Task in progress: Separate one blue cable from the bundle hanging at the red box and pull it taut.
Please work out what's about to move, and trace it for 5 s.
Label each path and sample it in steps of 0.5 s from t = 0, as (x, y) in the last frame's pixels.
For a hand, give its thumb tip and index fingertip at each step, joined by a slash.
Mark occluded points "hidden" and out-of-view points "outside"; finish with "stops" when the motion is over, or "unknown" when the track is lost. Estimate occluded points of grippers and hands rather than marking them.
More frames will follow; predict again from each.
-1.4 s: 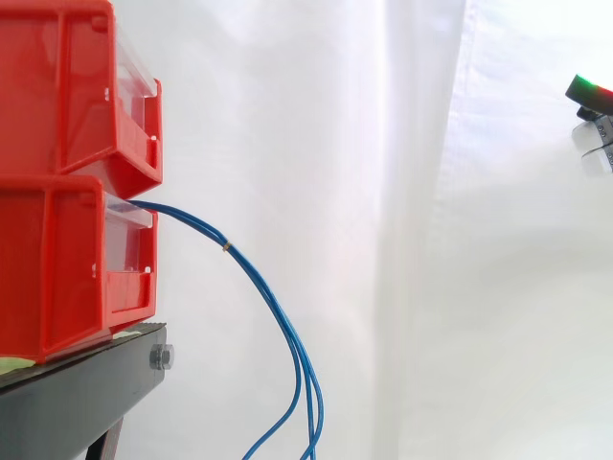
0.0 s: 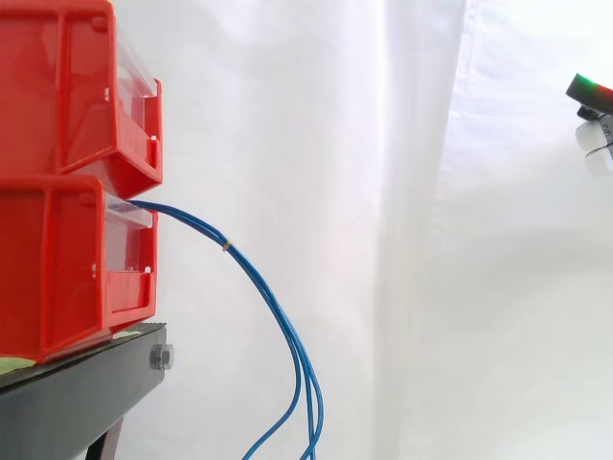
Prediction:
five-fingered robot hand: (611, 34)/(587, 65) (611, 34)/(587, 66) (611, 34)/(588, 66) (611, 32)/(584, 67) (611, 52)/(537, 114) (584, 107)/(476, 188) (536, 173)/(421, 258) (494, 222)/(373, 310) (449, 265)/(325, 351) (417, 284)/(286, 371) (395, 283)/(255, 377)

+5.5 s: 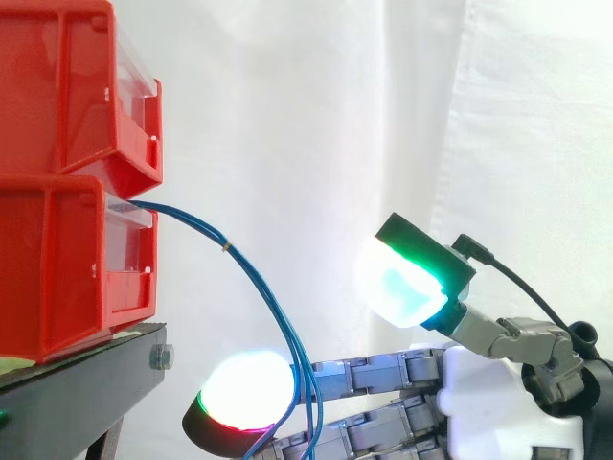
blue cable bundle: (275, 307) (275, 307) (275, 307) (275, 307) (281, 303) (287, 298) (295, 293) (307, 286) (315, 280) (309, 284) (297, 293)
five-fingered robot hand: (374, 283)/(224, 382) (363, 276)/(218, 365) (351, 270)/(212, 348) (337, 266)/(214, 323) (334, 253)/(217, 307) (328, 228)/(216, 291) (324, 211)/(216, 279) (323, 202)/(225, 269) (321, 202)/(235, 263) (313, 213)/(230, 273) (302, 229)/(219, 291)

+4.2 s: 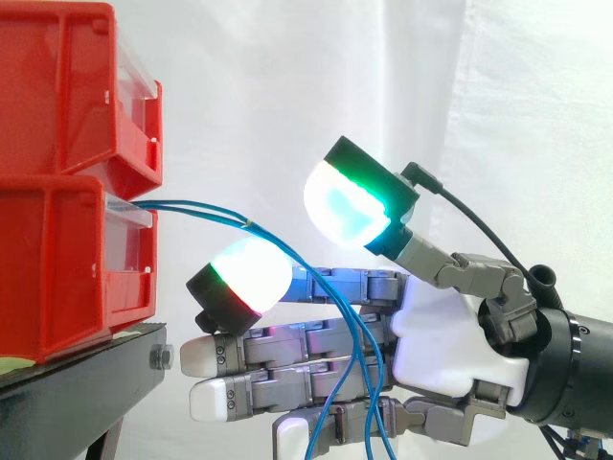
blue cable bundle: (316, 279) (304, 288) (292, 297) (280, 306) (282, 304) (285, 303) (286, 304) (290, 303) (294, 300) (296, 297) (300, 294)
five-fingered robot hand: (320, 203)/(237, 263) (309, 219)/(225, 280) (298, 236)/(214, 298) (286, 252)/(203, 316) (287, 243)/(209, 304) (288, 234)/(216, 292) (289, 233)/(222, 289) (290, 240)/(231, 291) (291, 243)/(232, 287) (298, 267)/(233, 287) (306, 275)/(237, 285)

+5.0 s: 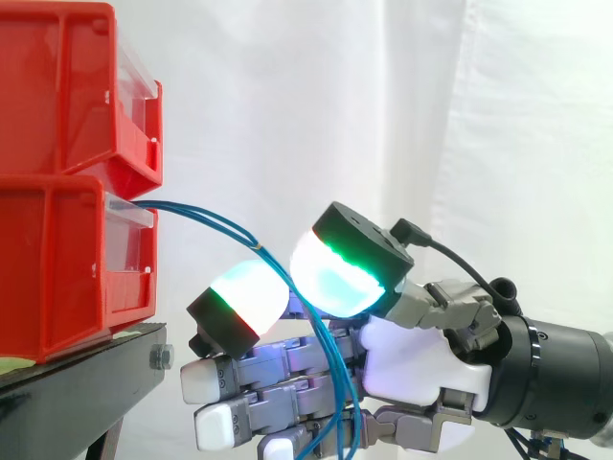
blue cable bundle: (300, 294) (306, 291) (307, 291) (312, 287) (314, 287) (313, 290) (318, 287) (325, 284) (325, 287) (324, 290) (320, 292)
five-fingered robot hand: (306, 275)/(237, 285) (308, 265)/(246, 282) (314, 272)/(251, 282) (314, 260)/(256, 280) (314, 256)/(259, 280) (316, 265)/(259, 283) (320, 257)/(263, 283) (309, 237)/(268, 279) (302, 236)/(269, 281) (307, 246)/(268, 284) (311, 254)/(268, 285)

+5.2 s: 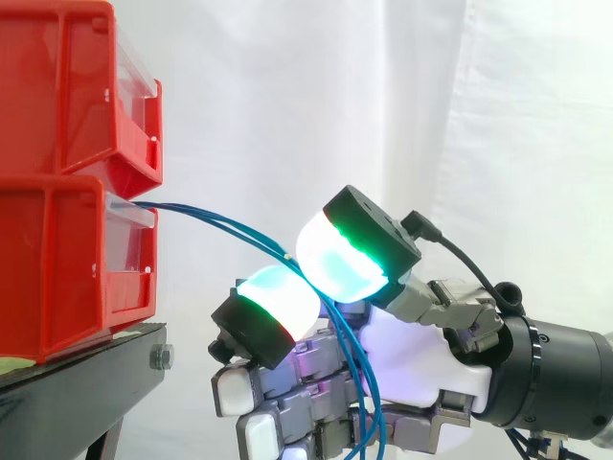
blue cable bundle: (319, 292) (305, 298) (292, 303) (283, 306) (293, 301) (306, 290) (313, 287) (291, 299) (292, 300) (307, 293) (293, 301)
five-fingered robot hand: (312, 257)/(267, 287) (314, 265)/(252, 289) (315, 273)/(236, 292) (315, 279)/(226, 293) (312, 280)/(234, 286) (321, 276)/(243, 270) (327, 269)/(251, 270) (293, 265)/(232, 286) (311, 226)/(233, 289) (314, 252)/(247, 283) (294, 268)/(235, 294)

